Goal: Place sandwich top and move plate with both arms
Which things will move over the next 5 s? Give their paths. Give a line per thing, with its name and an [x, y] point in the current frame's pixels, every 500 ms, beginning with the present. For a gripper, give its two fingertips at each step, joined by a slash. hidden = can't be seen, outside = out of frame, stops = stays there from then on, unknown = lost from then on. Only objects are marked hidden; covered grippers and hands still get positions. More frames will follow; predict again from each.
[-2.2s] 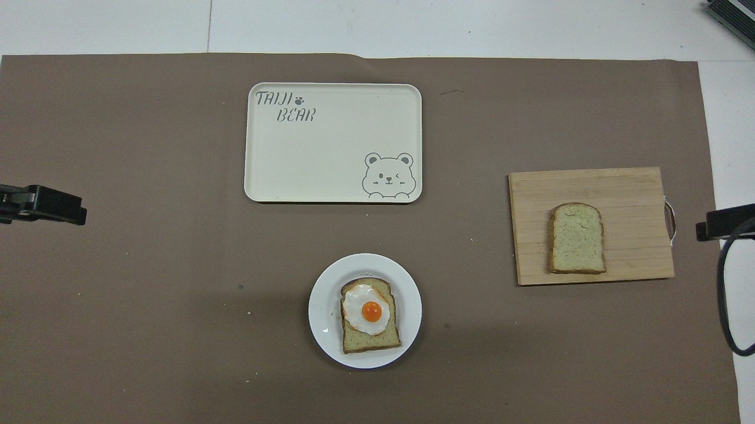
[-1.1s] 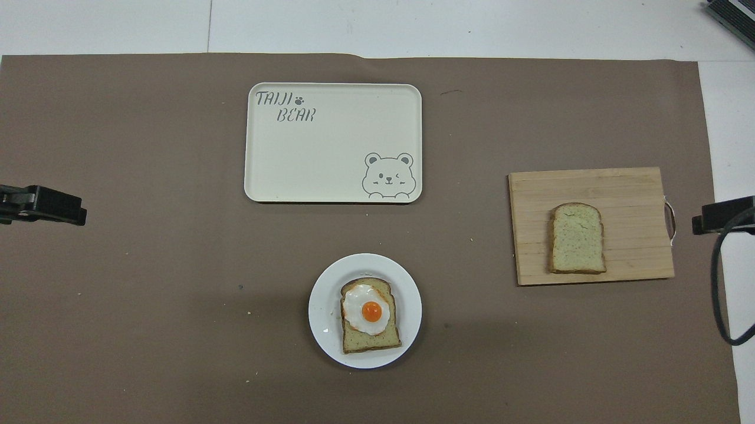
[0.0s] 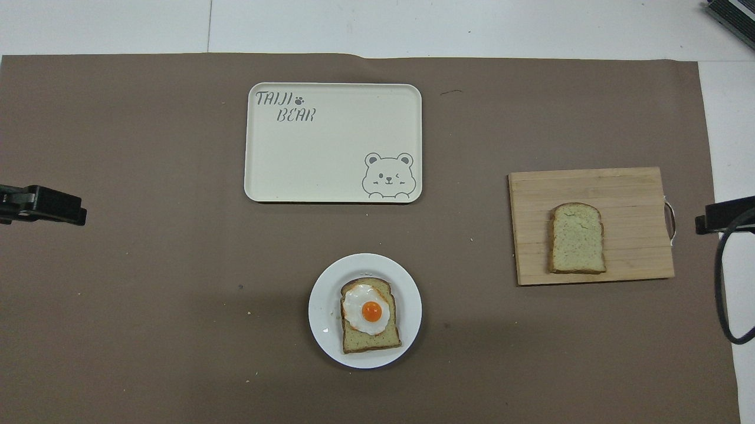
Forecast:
robot's right gripper: outside/[702, 225] outside/[704, 226] outside/[704, 227] outside/[704, 228] outside/[704, 228] outside/[703, 229] outside/[700, 229] [728, 221]/[664, 216] [672, 207]/[618, 205] [640, 201]/[594, 200] [625, 215]/[584, 217]

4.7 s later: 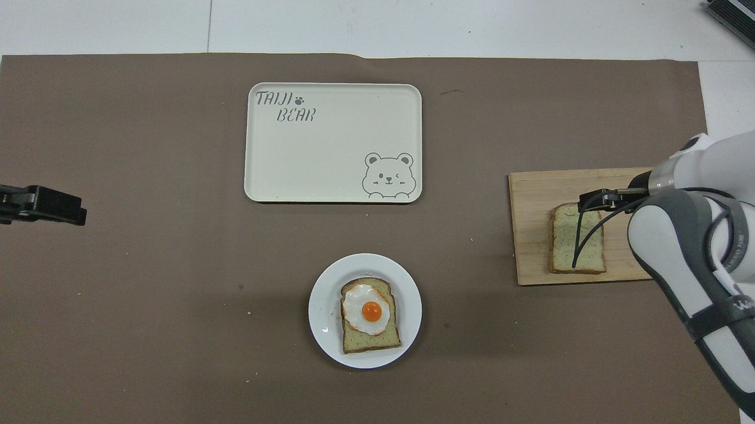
plain bread slice: [577, 239] [577, 239] [577, 239] [577, 239] [577, 239] [577, 238] [575, 238] [579, 232] [578, 240] [561, 252] [518, 255]
robot's right gripper: [624, 208]/[581, 208] [622, 220]/[583, 220] [616, 220]/[578, 222] [609, 221]/[581, 223] [597, 223]/[582, 223] [592, 223]/[588, 223] [592, 222]/[588, 222] [599, 216]/[595, 216] [600, 224]/[596, 224] [583, 235]/[579, 235] [544, 239]/[540, 239]

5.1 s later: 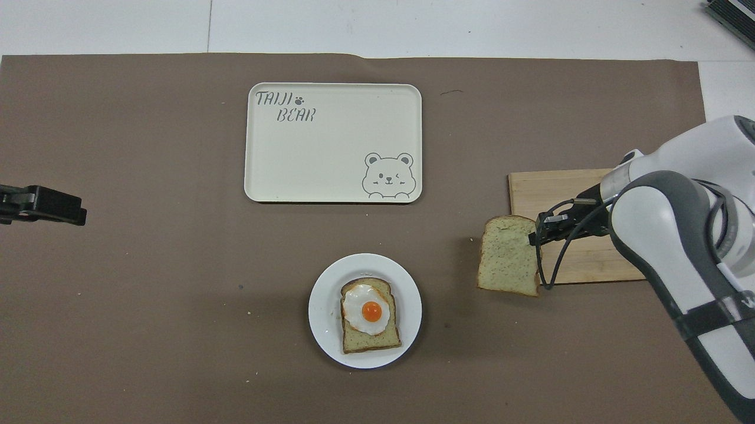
plain bread slice: [510, 256] [467, 274] [425, 291] [380, 304] [367, 316] [363, 319] [361, 315] stops
robot's left gripper: [79, 217]/[10, 217] [79, 217]/[10, 217] [79, 217]/[10, 217] [79, 217]/[10, 217] [79, 217]/[10, 217] [79, 217]/[10, 217] [79, 217]/[10, 217] [79, 217]/[10, 217] [79, 217]/[10, 217] [90, 218]/[22, 217] [135, 231]/[77, 225]
robot's right gripper: [536, 240]/[532, 240] [493, 257]/[488, 257] [452, 273]/[447, 273] [408, 285]/[404, 284] [388, 297]/[383, 297] [388, 298]/[383, 298] [385, 297]/[382, 297] [405, 280]/[387, 282] [477, 237]/[436, 243] [544, 217]/[498, 221] [591, 209]/[542, 211]

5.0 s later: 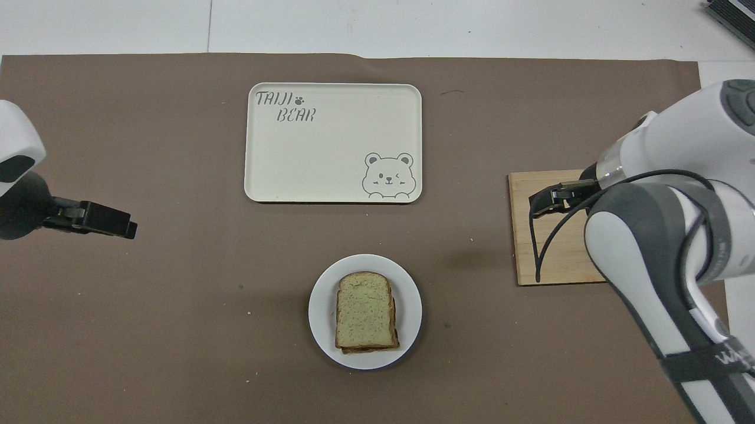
plain bread slice: [365, 311] [365, 311] [365, 311] [365, 311] [365, 311] [365, 311] [365, 311] [365, 311] [366, 311] [364, 305] [350, 278]
round white plate: [365, 311] [365, 311] [365, 311] [365, 311] [365, 311] [365, 311] [365, 311] [365, 311] [366, 311] [364, 306] [350, 278]
bread slice with fried egg: [369, 316] [369, 316] [369, 316] [369, 316] [369, 316] [369, 316] [369, 316] [369, 316] [370, 316] [368, 311] [354, 284]
robot's left gripper: [129, 230]/[70, 225] [186, 237]/[138, 228] [228, 250]/[187, 239] [276, 268]/[241, 260] [298, 282]/[268, 278] [319, 300]/[291, 297] [324, 308]/[301, 304] [326, 308]/[314, 305] [323, 306]/[322, 306] [320, 303]/[319, 303] [303, 278]/[303, 278]
robot's right gripper: [585, 210]/[536, 212] [639, 219]/[587, 216] [682, 214]/[625, 210] [733, 203]/[669, 199] outside/[693, 205] outside/[692, 205] outside/[687, 209] stops

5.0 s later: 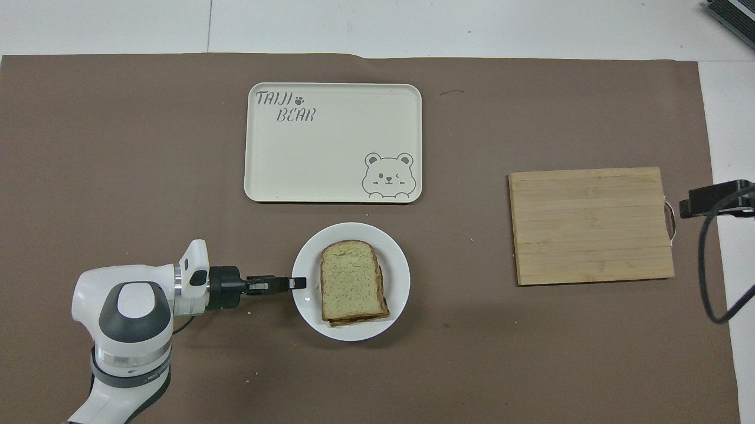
plain bread slice: [352, 281] [331, 243] [324, 202] [329, 167] [333, 152] stops
round white plate: [352, 281] [333, 245] [324, 204] [328, 169] [333, 155] stops
bread slice with fried egg: [356, 287] [337, 251] [328, 210] [332, 175] [336, 161] [336, 160] stops
robot's left gripper: [305, 280]/[304, 280] [285, 252]/[284, 252] [276, 199]/[276, 200] [283, 166]/[283, 167] [288, 154]/[287, 155] [288, 156]/[287, 157] [293, 147]/[288, 150] [277, 132]/[263, 145] [254, 123]/[232, 138] [210, 135]/[170, 143] [144, 146]/[91, 150]

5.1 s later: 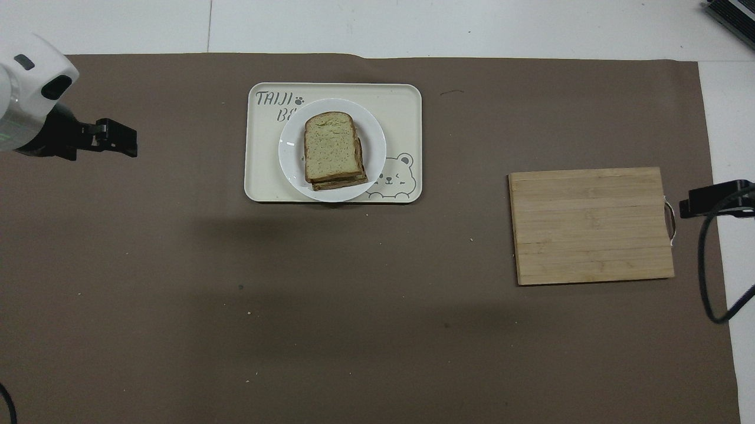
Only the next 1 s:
robot's left gripper: [132, 150]/[75, 154] [90, 177]/[22, 181] [77, 186]/[8, 188]

